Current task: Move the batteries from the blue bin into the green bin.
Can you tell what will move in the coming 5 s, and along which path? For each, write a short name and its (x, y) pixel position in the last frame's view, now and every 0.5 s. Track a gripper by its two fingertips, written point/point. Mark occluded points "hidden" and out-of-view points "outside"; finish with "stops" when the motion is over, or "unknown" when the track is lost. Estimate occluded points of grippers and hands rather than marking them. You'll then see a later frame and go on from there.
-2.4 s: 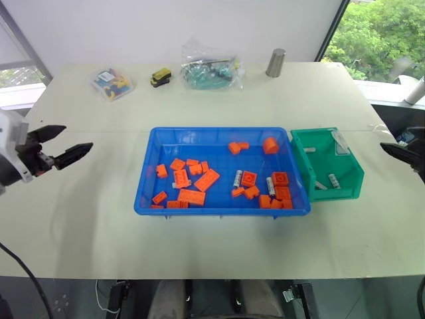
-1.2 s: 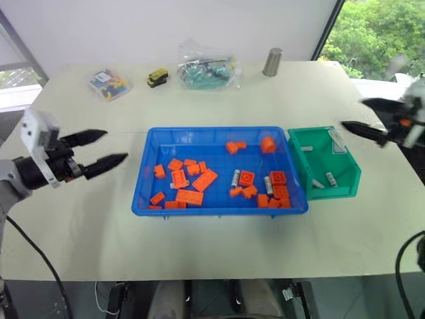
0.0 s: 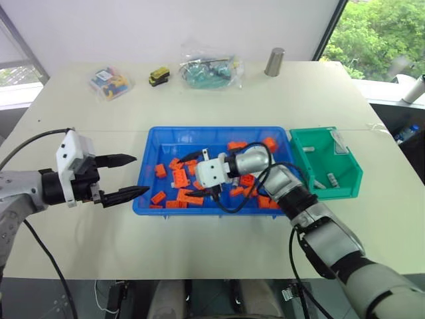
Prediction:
white battery: (181, 184) (181, 184) (181, 184) (181, 184) (180, 180) (179, 175) (175, 175) (174, 175) (175, 175) (187, 169) (258, 138)
rectangular orange brick: (180, 178) (178, 175) (178, 174) (178, 174) (177, 172) (168, 166) (175, 151) (178, 148) (178, 148) (181, 148) (189, 148)
left gripper: (137, 159)/(150, 188) (137, 154)/(151, 183) (138, 152)/(152, 181) (140, 154)/(153, 183) (140, 156)/(153, 185) (139, 156)/(153, 185) (139, 157)/(152, 186) (138, 158)/(151, 187) (137, 158)/(150, 187) (145, 158)/(157, 187) (161, 149)/(172, 179)
right gripper: (178, 161)/(184, 193) (174, 168)/(177, 181) (173, 163)/(175, 170) (175, 166)/(177, 181) (175, 167)/(178, 183) (173, 162)/(172, 172) (178, 145)/(174, 158) (178, 155)/(174, 172) (175, 168)/(173, 187) (188, 164)/(186, 174) (249, 128)/(243, 138)

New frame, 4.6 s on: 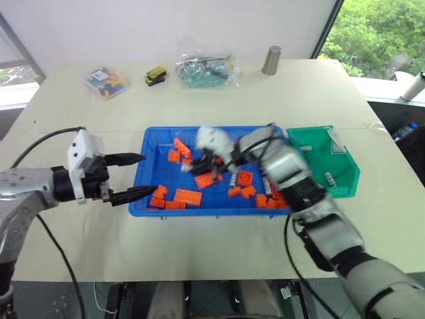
white battery: (190, 168) (265, 142) (300, 161) (321, 172) hidden hidden hidden hidden hidden hidden (321, 172)
white battery: (234, 177) (239, 179) (239, 179) (239, 179) (241, 179) (240, 179) (239, 179) (238, 176) (235, 175) (236, 177) (280, 142)
square orange brick: (245, 178) (250, 179) (250, 179) (251, 179) (252, 179) (252, 179) (252, 179) (253, 177) (254, 174) (256, 170) (256, 169)
left gripper: (146, 158)/(158, 187) (161, 148)/(172, 178) (166, 144)/(176, 174) (170, 142)/(180, 172) (171, 142)/(182, 173) (171, 140)/(182, 171) stops
right gripper: (191, 163)/(189, 171) (251, 129)/(245, 140) (262, 130)/(250, 149) (255, 147)/(244, 169) (247, 165)/(237, 183) (248, 168)/(238, 187) (248, 171)/(238, 191) (242, 166)/(238, 181) (237, 170)/(232, 185) (236, 173)/(233, 179) (282, 138)/(277, 145)

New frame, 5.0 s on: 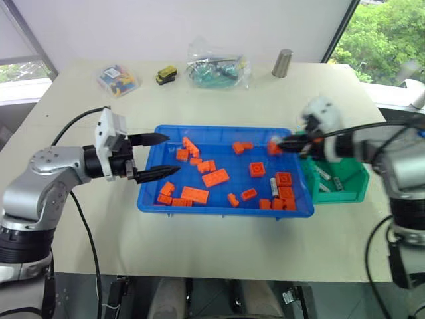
white battery: (321, 172) (321, 171) hidden hidden hidden hidden hidden hidden hidden (329, 169) (331, 168)
white battery: (280, 142) (315, 171) hidden hidden hidden hidden hidden hidden hidden hidden hidden
white battery: (272, 187) (272, 187) (272, 187) (272, 187) (272, 187) (272, 187) (266, 181) (262, 183) (258, 186) (314, 130) (323, 173)
left gripper: (169, 138)/(181, 168) (179, 137)/(188, 167) (177, 139)/(187, 169) (174, 140)/(185, 170) (172, 140)/(184, 171) (185, 148)/(194, 180) (186, 144)/(194, 177) (184, 143)/(193, 175) (185, 140)/(193, 173) (183, 143)/(191, 175) (172, 136)/(180, 167)
right gripper: (282, 138)/(277, 145) (328, 148)/(313, 159) (312, 153)/(299, 168) (294, 164)/(285, 184) (279, 175)/(274, 197) (276, 179)/(271, 198) (272, 177)/(268, 190) (264, 177)/(265, 191) (261, 182)/(262, 189) (321, 129)/(315, 136) (333, 132)/(319, 154)

